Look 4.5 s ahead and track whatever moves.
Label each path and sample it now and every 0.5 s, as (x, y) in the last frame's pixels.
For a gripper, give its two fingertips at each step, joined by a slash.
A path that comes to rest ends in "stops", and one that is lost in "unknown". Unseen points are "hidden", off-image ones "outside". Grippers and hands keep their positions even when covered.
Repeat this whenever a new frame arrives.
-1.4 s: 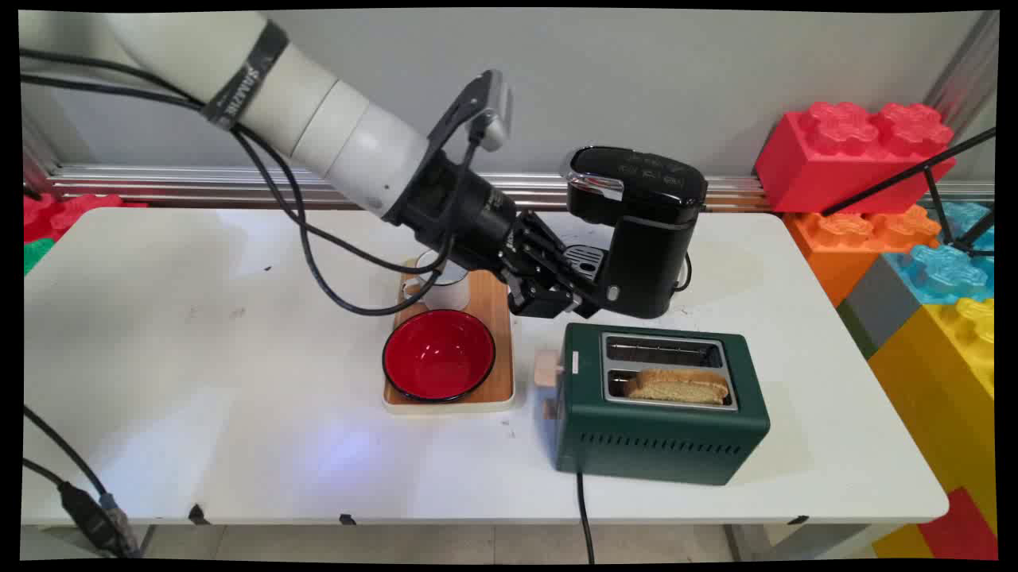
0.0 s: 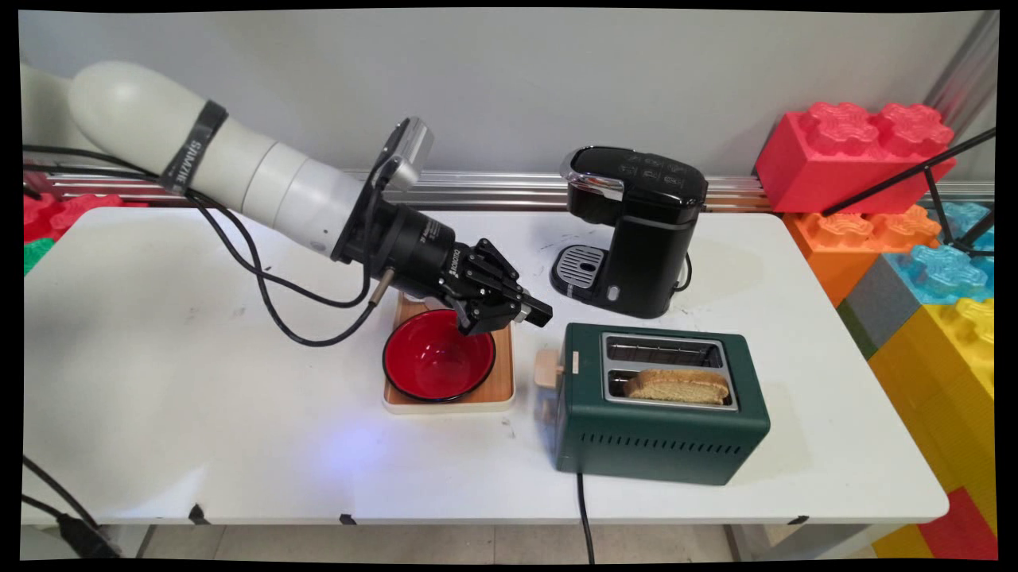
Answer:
beige toaster lever: (547, 369) (547, 369) (547, 369) (547, 369) (547, 369) (547, 371) (545, 378) (544, 385) stops
black robot gripper: (544, 323)/(550, 313) (545, 333)/(551, 324) (545, 344)/(552, 334) (546, 353)/(552, 343) (548, 358)/(553, 348) (549, 364)/(555, 355) (547, 373)/(553, 364) (547, 378)/(553, 369) stops

